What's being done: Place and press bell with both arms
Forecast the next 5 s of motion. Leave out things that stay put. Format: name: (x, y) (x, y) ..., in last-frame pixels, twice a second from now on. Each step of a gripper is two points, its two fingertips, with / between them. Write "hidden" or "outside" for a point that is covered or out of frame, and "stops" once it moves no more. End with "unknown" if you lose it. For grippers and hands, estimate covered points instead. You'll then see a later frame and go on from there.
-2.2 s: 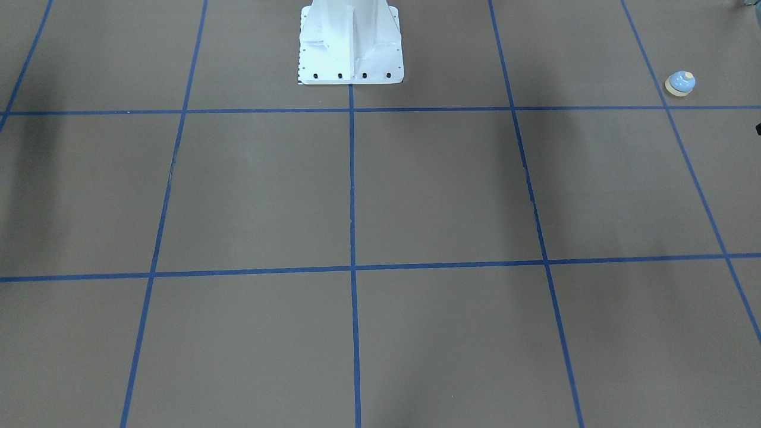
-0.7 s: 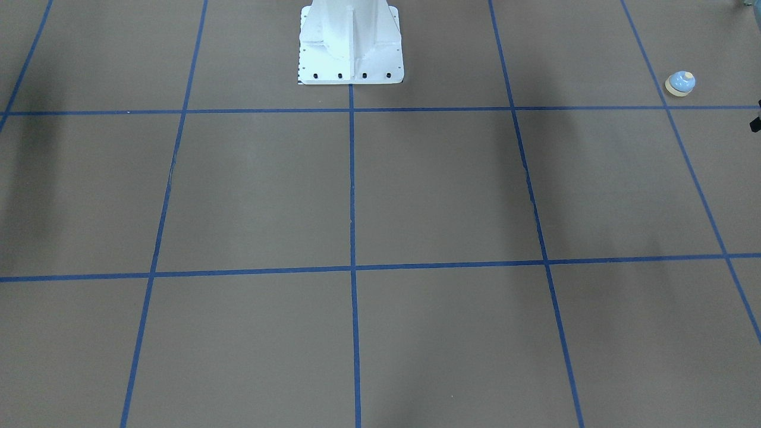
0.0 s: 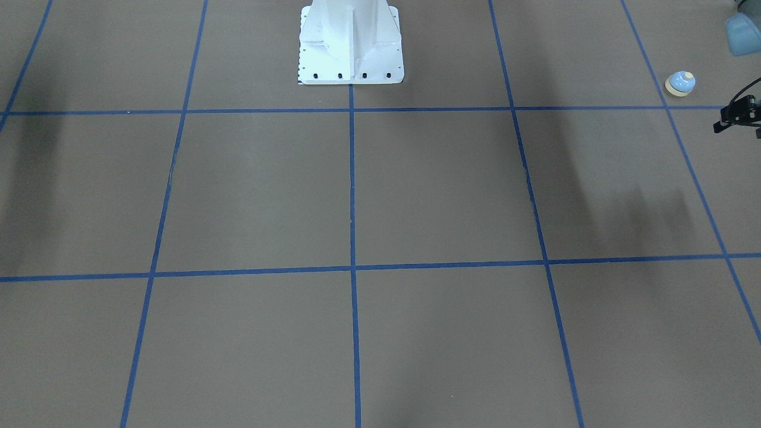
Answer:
small light blue bell: (680, 83) (680, 83) (680, 83) (680, 83) (680, 83) (680, 83) (679, 82) (674, 80) (670, 78) (643, 93) (602, 118)
robot's left gripper: (757, 134)/(718, 128) (728, 108)/(693, 101) (706, 95)/(673, 87) (697, 91)/(664, 84) (695, 91)/(663, 84) (696, 81)/(664, 75) (696, 81)/(665, 74) (693, 86)/(661, 79) (683, 84)/(660, 79) (663, 77)/(641, 70) (620, 112)/(595, 105)

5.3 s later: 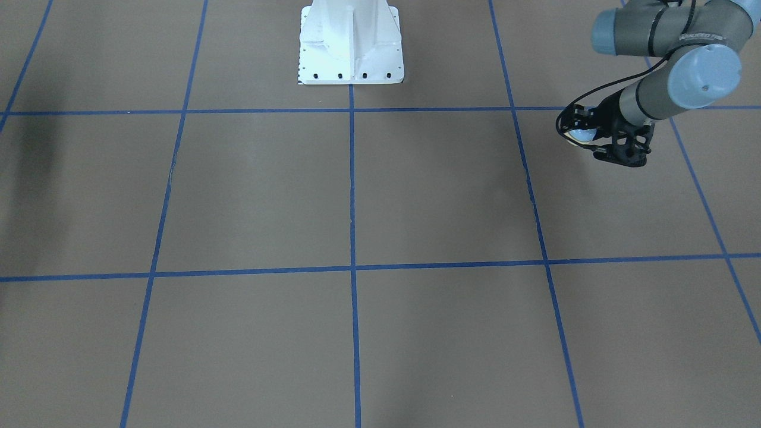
small light blue bell: (580, 132) hidden hidden hidden hidden hidden hidden hidden (350, 203) stops
robot's left gripper: (590, 135)/(563, 129) (512, 170)/(482, 164) (414, 200)/(383, 199) (377, 203)/(347, 203) (366, 200)/(336, 201) (368, 200)/(339, 201) (366, 200)/(337, 200) (369, 203)/(332, 204) (400, 208)/(355, 208) (515, 202)/(471, 198) (565, 200)/(523, 195)
robot's right gripper: outside outside outside outside outside outside outside outside (54, 229)/(3, 243) (218, 215)/(171, 220) (350, 182)/(308, 182)

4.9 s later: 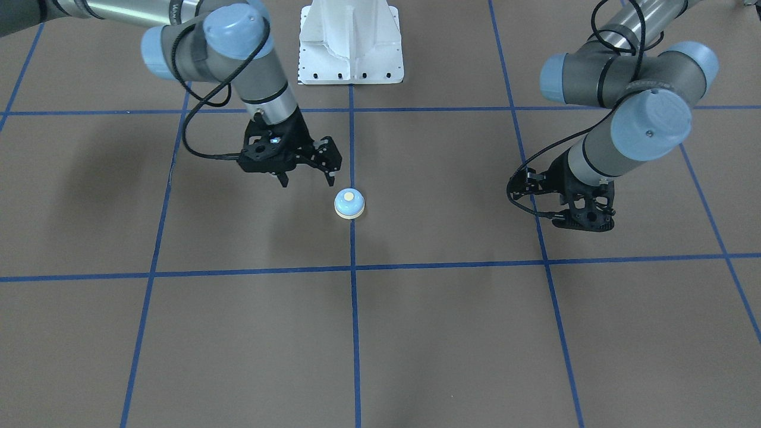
robot's left gripper: (558, 200)/(515, 195) (571, 199)/(529, 194) (575, 195)/(532, 191) (574, 195)/(532, 191) (574, 195)/(532, 191) (574, 195)/(531, 191) (574, 195)/(531, 191) (573, 194)/(531, 190) (590, 183)/(547, 177) (648, 169)/(603, 160) (750, 155)/(701, 144)
robot's right gripper: (329, 187)/(286, 187) (364, 180)/(340, 179) (352, 181)/(352, 181) (350, 190)/(350, 190) (348, 198)/(348, 198) (348, 201)/(348, 201) (353, 198)/(353, 198) (323, 196)/(323, 196) (186, 206)/(186, 206) (0, 211)/(0, 211) outside

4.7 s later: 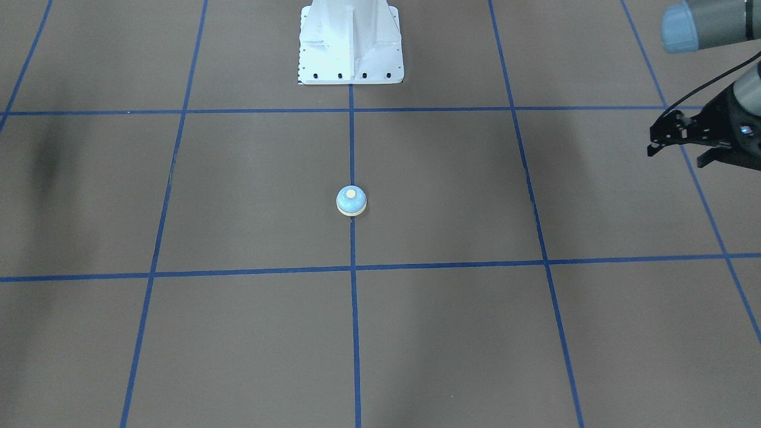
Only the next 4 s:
robot's left gripper: (693, 164)/(647, 153) outside/(737, 137) outside outside outside outside outside stops

